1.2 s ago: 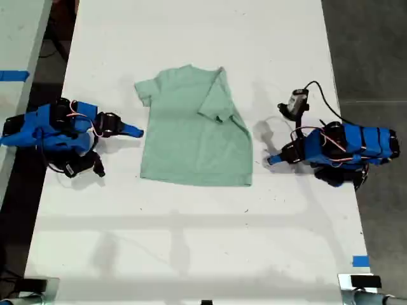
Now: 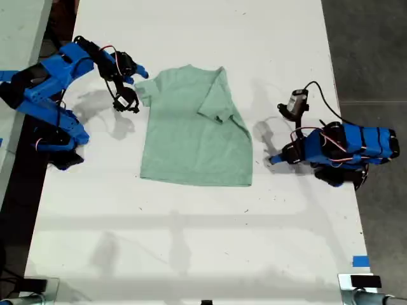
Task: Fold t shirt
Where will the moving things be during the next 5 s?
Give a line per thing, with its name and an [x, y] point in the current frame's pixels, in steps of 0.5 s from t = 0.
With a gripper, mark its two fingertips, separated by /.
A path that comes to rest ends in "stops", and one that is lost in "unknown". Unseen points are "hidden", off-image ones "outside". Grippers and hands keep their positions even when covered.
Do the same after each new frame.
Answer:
robot's left gripper: [141, 70]/[149, 66] [142, 79]/[153, 76] [138, 77]/[139, 77] [179, 85]/[180, 85] [188, 91]/[201, 90] [153, 90]/[153, 90] [138, 140]/[138, 140] [141, 131]/[141, 130] stops

